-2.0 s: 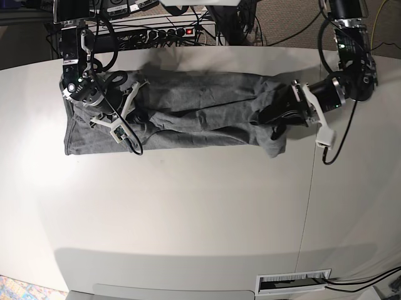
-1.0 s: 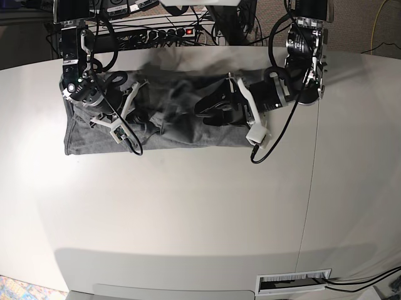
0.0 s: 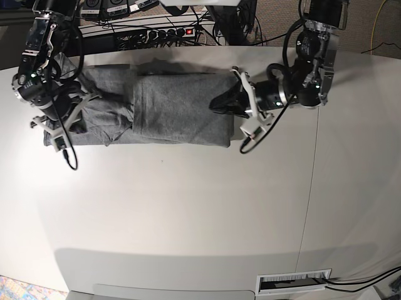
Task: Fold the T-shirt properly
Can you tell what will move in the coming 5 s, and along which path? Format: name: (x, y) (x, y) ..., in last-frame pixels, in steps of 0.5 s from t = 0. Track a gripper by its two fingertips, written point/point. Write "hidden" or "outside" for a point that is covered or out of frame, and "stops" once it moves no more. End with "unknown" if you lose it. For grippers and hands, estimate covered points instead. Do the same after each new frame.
grey T-shirt: (140, 107) (140, 109) (162, 112) (162, 112) (162, 112) (162, 112) (162, 112) (162, 112) (162, 112) (163, 114) (163, 116)
robot's left gripper: (211, 110)/(211, 110) (231, 122)/(230, 121) (257, 122)/(256, 122) (257, 122)/(256, 122) stops
robot's right gripper: (82, 124)/(81, 124) (48, 118)/(37, 121) (70, 107)/(59, 108) (88, 103)/(80, 101) (78, 101)/(70, 99) (94, 102)/(84, 102) (94, 100)/(84, 100) (79, 103)/(70, 102) (83, 101)/(73, 100) (93, 103)/(83, 101) (96, 100)/(95, 99)

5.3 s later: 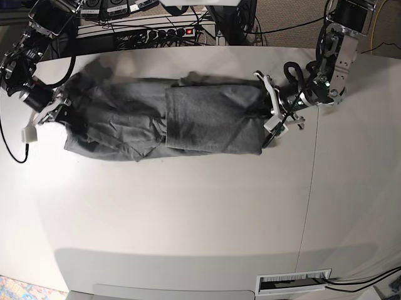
grey T-shirt: (164, 118) (178, 117) (192, 116) (204, 115) (209, 115) (216, 116) (222, 117) (226, 124) (224, 124) (226, 126) (228, 129)
robot's left gripper: (248, 113)/(248, 113) (226, 104)/(226, 103) (224, 102)/(224, 101) (225, 100)/(225, 100) (236, 110)/(236, 109) (260, 115)/(259, 115) (256, 99)/(255, 98) (249, 96)/(249, 95) (249, 95)/(249, 95) (255, 99)/(255, 98) (263, 102)/(262, 101)
robot's right gripper: (86, 123)/(85, 123) (111, 128)/(110, 128) (187, 134)/(186, 135) (223, 123)/(222, 124) (233, 122)/(232, 123) (234, 122)/(233, 123) (239, 126)/(238, 127) (254, 118)/(253, 120) (264, 113)/(256, 121) (266, 103)/(259, 113) (274, 132)/(267, 145)

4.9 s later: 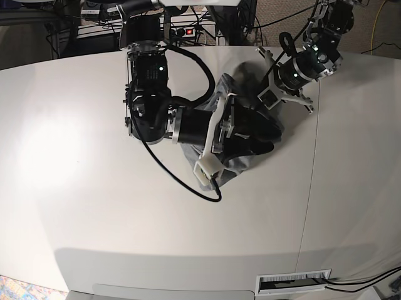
grey T-shirt: (228, 128) (229, 130) (229, 130) (229, 130) (232, 128) (244, 124) (258, 122) (260, 123) (260, 123) (259, 124) (246, 141)
robot's left gripper: (261, 101)/(261, 101) (284, 128)/(284, 128) (254, 121)/(254, 120) (208, 105)/(207, 104) (219, 99)/(218, 99) (261, 110)/(261, 109) (283, 130)/(283, 129) (281, 130)/(281, 130) stops
robot's right gripper: (275, 126)/(268, 138) (248, 163)/(237, 175) (209, 164)/(204, 170) (191, 182)/(188, 184) (207, 189)/(205, 191) (192, 152)/(192, 152) (222, 136)/(221, 136) (212, 153)/(209, 157) (251, 119)/(247, 131) (241, 145)/(241, 146) (218, 186)/(217, 187)

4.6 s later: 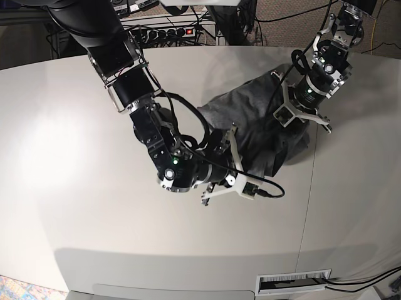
grey T-shirt: (258, 126) (242, 144) (242, 144) (243, 144) (245, 144) (246, 144) (245, 144) (246, 145) (259, 150) (269, 151) (271, 152)
robot's left gripper: (280, 129)/(280, 128) (280, 128)/(280, 127) (270, 142)/(269, 142) (274, 147)/(274, 147) (296, 178)/(295, 177) (281, 195)/(280, 194) (236, 143)/(236, 143) (239, 109)/(238, 108) (271, 113)/(270, 113) (301, 128)/(301, 127) (261, 143)/(260, 142)
robot's right gripper: (240, 158)/(240, 160) (215, 189)/(214, 190) (227, 173)/(222, 180) (229, 140)/(228, 140) (217, 119)/(217, 119) (225, 153)/(225, 153) (181, 182)/(180, 182) (185, 162)/(185, 162) (211, 136)/(211, 137) (206, 136)/(205, 136) (153, 159)/(153, 159)

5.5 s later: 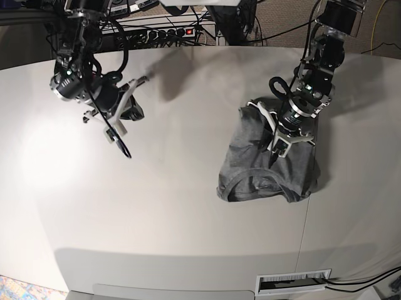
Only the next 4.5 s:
grey T-shirt: (271, 153) (284, 162) (296, 170) (306, 177) stops
robot's left gripper: (262, 152)/(262, 152) (280, 179)/(279, 179) (298, 182)/(297, 181) (273, 172)/(273, 171) (265, 121)/(264, 120) (296, 65)/(295, 64) (300, 13)/(299, 13) outside (292, 0)/(291, 0) outside
robot's right gripper: (139, 110)/(139, 110) (114, 80)/(114, 80) (111, 66)/(111, 67) (111, 66)/(111, 66) (106, 51)/(106, 51) (93, 21)/(92, 21) outside outside outside outside

